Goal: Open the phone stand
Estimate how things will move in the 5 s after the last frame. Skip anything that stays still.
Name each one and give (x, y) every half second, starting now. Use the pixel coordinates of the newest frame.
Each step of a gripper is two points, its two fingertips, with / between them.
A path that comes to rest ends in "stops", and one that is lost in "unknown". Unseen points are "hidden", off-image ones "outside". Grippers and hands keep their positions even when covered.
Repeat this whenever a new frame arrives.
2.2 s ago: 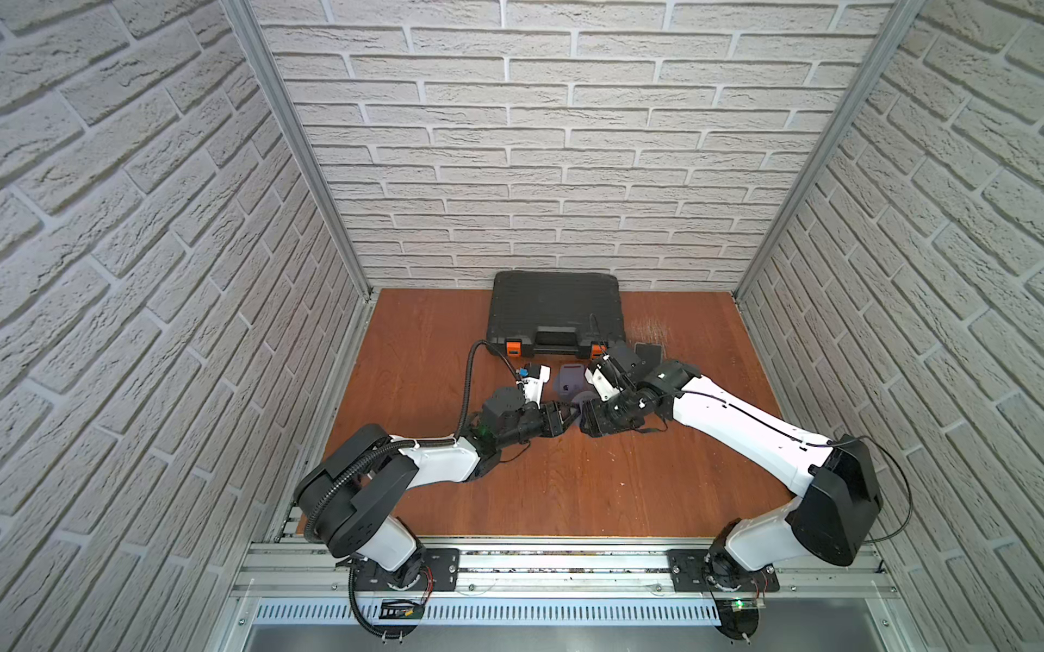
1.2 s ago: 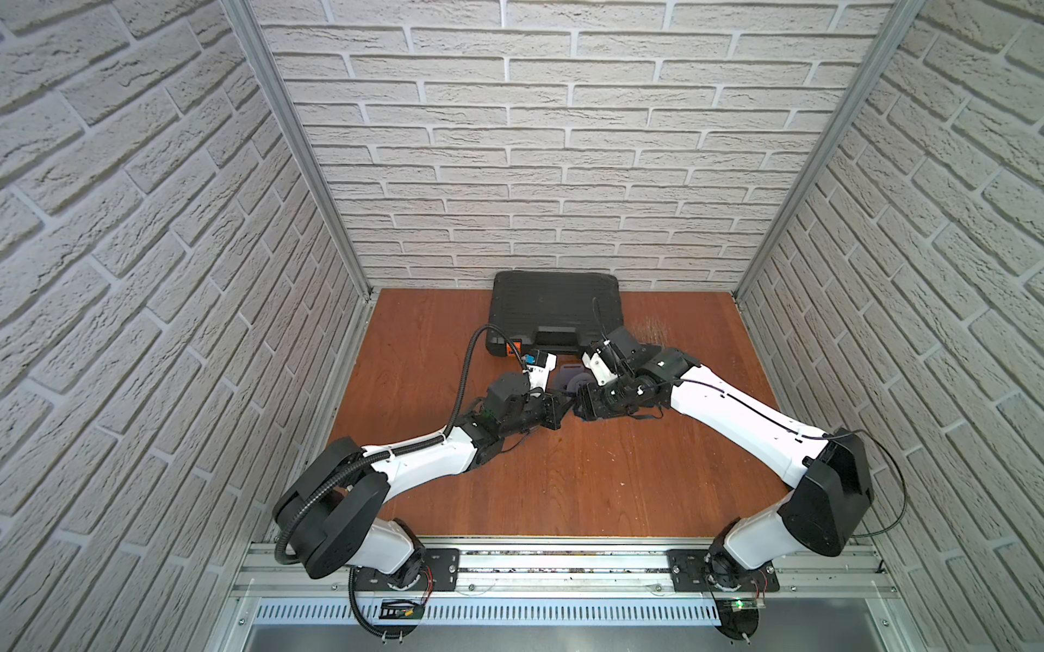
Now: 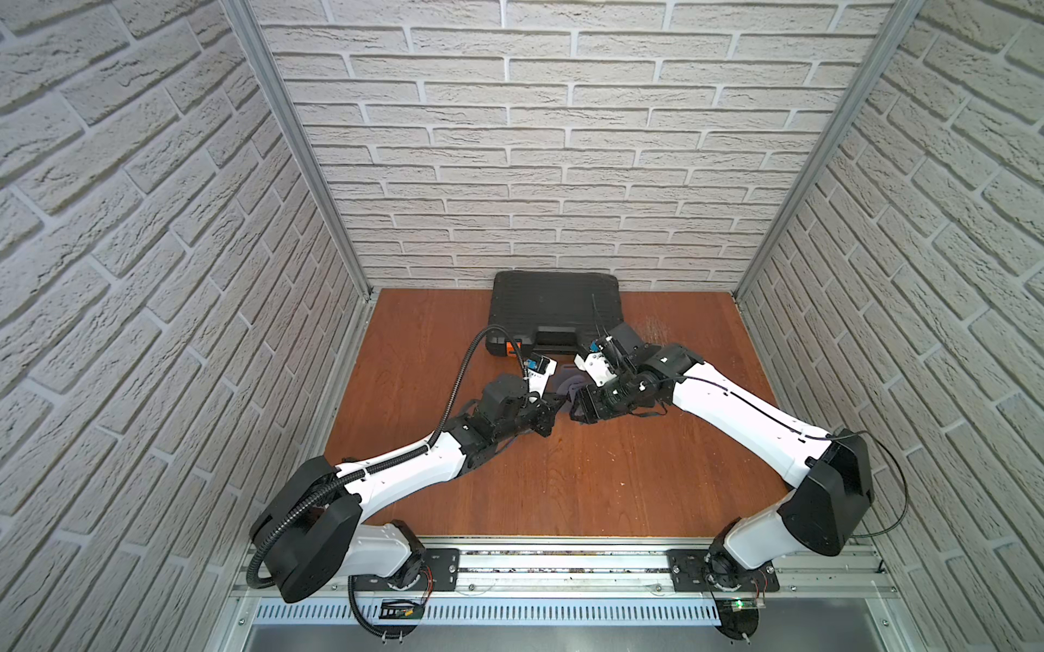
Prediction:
right gripper: (571, 406)/(574, 417) (573, 406)/(576, 419) (573, 407)/(576, 419) (570, 404)/(574, 416) (568, 401)/(571, 412) (566, 398)/(569, 409) (563, 389)/(567, 400) (562, 380)/(567, 391) (559, 375)/(564, 386) stops

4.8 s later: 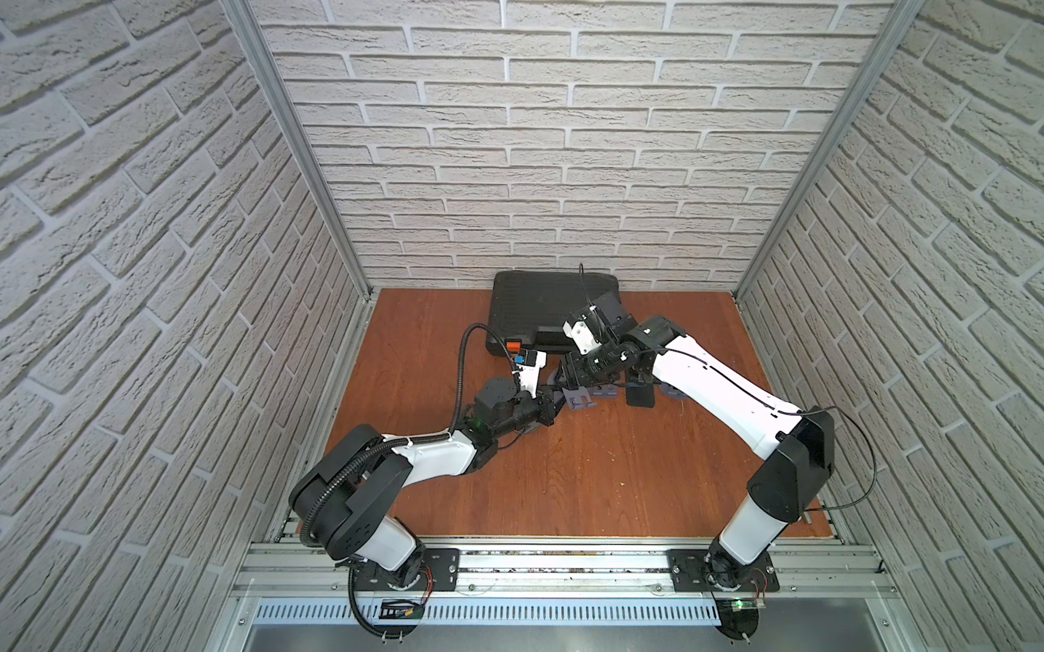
left gripper: (564, 391)/(563, 399) (561, 387)/(560, 395) (559, 381)/(559, 390) (558, 379)/(558, 387) (554, 379)/(554, 387) (553, 378)/(553, 386) (552, 375)/(552, 383) (549, 370)/(550, 379) (547, 366)/(548, 374) (550, 366)/(552, 374) (555, 367)/(556, 376)

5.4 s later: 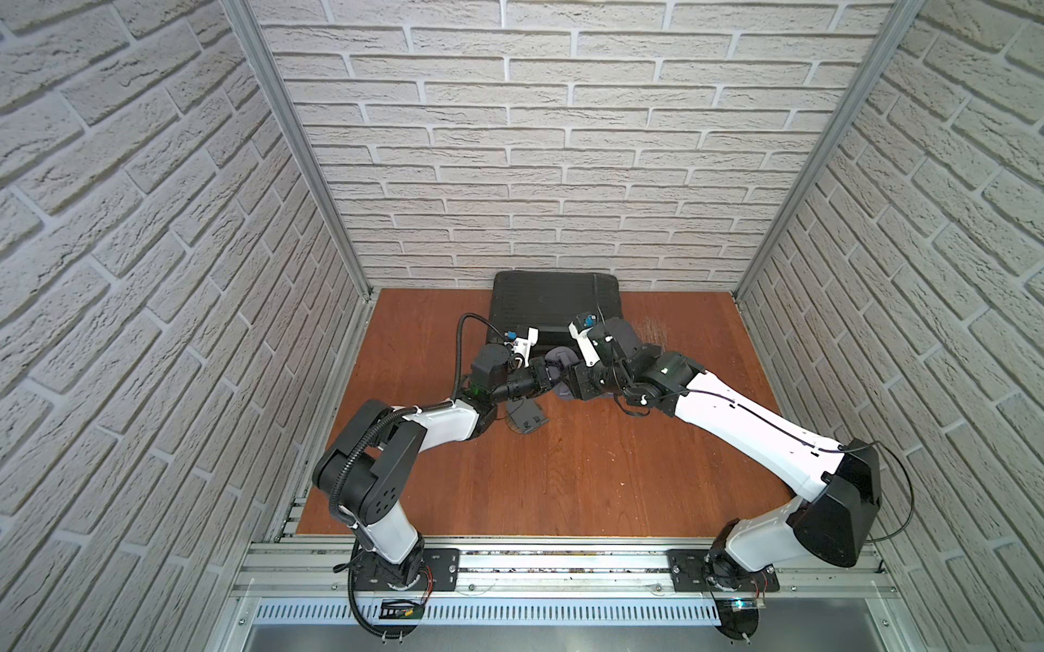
purple phone stand: (561, 368) (566, 370) (568, 373) (568, 373) (570, 370) (579, 367) (631, 357) (693, 352) (723, 357) (721, 362) (716, 374)
left gripper: (559, 368)/(559, 377) (566, 372)/(566, 380) (569, 373)/(569, 381) (569, 373)/(569, 382) (568, 369)/(568, 385) (560, 363)/(561, 376) (549, 361)/(548, 371) (540, 357)/(538, 367) (533, 352)/(533, 362) stops
right gripper: (566, 380)/(573, 393) (569, 380)/(576, 393) (571, 381)/(577, 394) (571, 381)/(578, 394) (574, 376)/(581, 389) (581, 368)/(587, 381) (630, 355)/(633, 369) (692, 344)/(692, 359) (719, 346)/(719, 360) (716, 350)/(718, 365) (713, 360)/(714, 373)

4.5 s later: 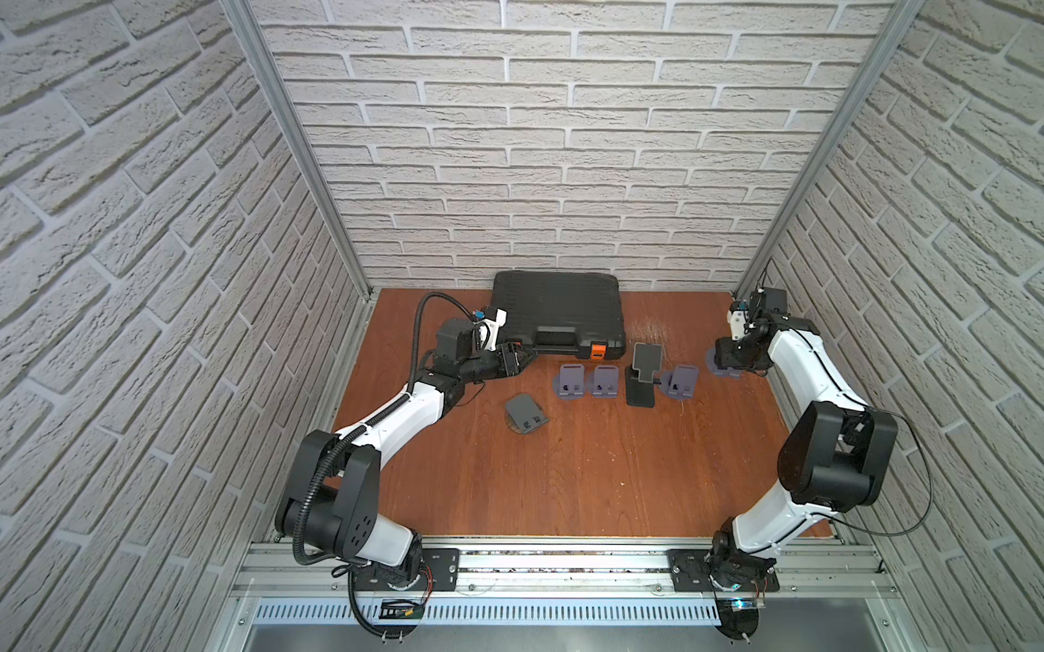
left gripper: (533, 350)/(533, 360) (536, 348)/(536, 358) (538, 346)/(538, 355) (538, 346)/(538, 355) (538, 345)/(538, 355) (538, 344)/(538, 354) (538, 344)/(538, 354) (537, 345)/(537, 355) (529, 351)/(529, 361) (509, 361)/(507, 371) (487, 374)/(485, 384)
right gripper: (716, 350)/(718, 365) (713, 360)/(714, 373) (709, 366)/(711, 379) (706, 368)/(708, 381) (706, 368)/(708, 381) (706, 368)/(708, 381) (703, 364)/(703, 384) (717, 343)/(715, 366) (717, 338)/(716, 359) (650, 365)/(656, 386) (547, 393)/(560, 415)

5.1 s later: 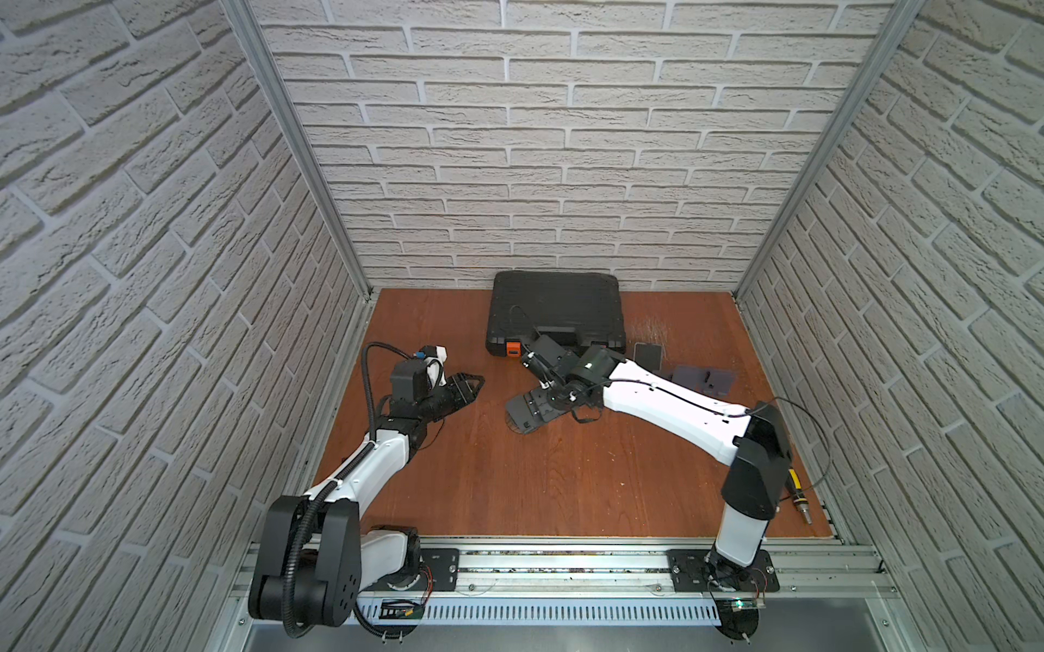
dark grey phone stand: (525, 414) (525, 414) (525, 414) (525, 414) (525, 414) (522, 409) (526, 387) (532, 379) stops
left gripper: (483, 377)/(481, 386) (472, 385)/(469, 394) (470, 386)/(468, 396) (471, 386)/(470, 396) (475, 386)/(473, 396) (488, 386)/(486, 396) (505, 387)/(501, 398) (515, 388)/(512, 398) (522, 387)/(518, 397) stops
right gripper: (525, 398)/(540, 421) (505, 410)/(520, 431) (503, 406)/(517, 427) (502, 406)/(517, 427) (506, 406)/(516, 422) (506, 399)/(514, 414) (515, 377)/(521, 392) (521, 369)/(526, 384) stops

